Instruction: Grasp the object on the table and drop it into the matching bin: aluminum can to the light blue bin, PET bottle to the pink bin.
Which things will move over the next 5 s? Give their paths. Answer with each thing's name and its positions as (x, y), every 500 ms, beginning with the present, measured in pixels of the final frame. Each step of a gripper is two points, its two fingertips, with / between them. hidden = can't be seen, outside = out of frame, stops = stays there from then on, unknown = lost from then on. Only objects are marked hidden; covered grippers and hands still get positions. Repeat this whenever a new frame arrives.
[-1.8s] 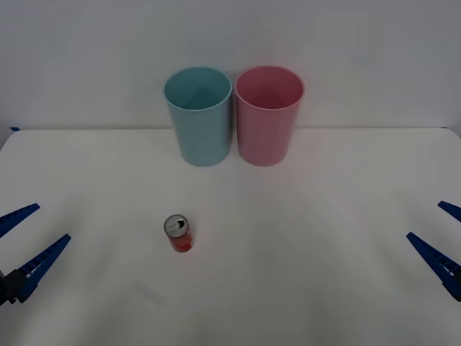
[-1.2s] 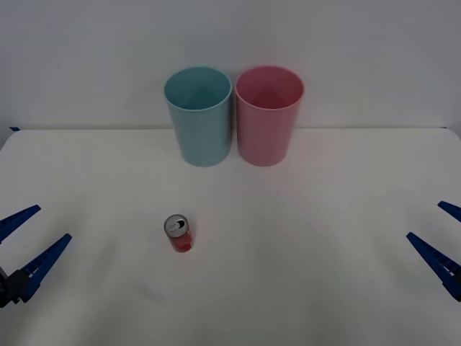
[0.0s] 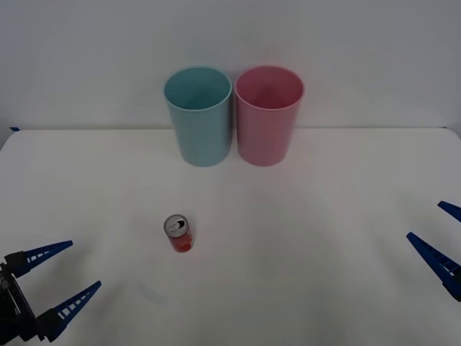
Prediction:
red aluminum can: (179, 234) (179, 234) (179, 234) (179, 234) (179, 234) (179, 234) (179, 234) (168, 229) (154, 222) (142, 194) (134, 154)
robot's left gripper: (99, 284)/(72, 246) (115, 279)/(90, 245) (137, 269)/(113, 238) (162, 262)/(136, 232) (181, 252)/(157, 223) (195, 243)/(169, 215) (197, 241)/(173, 215) (187, 228)/(183, 223) (168, 218)/(166, 217) (150, 190)/(147, 188) (145, 147)/(142, 146)

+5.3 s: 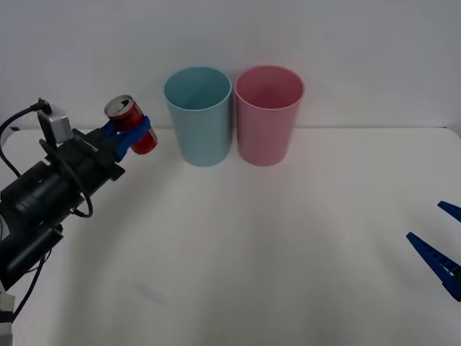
red aluminum can: (131, 125) (143, 95) (155, 66) (167, 38) (180, 37) (194, 84) hidden hidden hidden hidden hidden
robot's left gripper: (142, 114)/(139, 113) (140, 60)/(137, 59) (153, 37)/(150, 37) (177, 30)/(175, 29) (191, 28)/(188, 28) (205, 33)/(182, 26) (206, 37)/(171, 28) (173, 51)/(138, 41) (133, 83)/(98, 68) (78, 130)/(44, 107) (39, 173)/(8, 145)

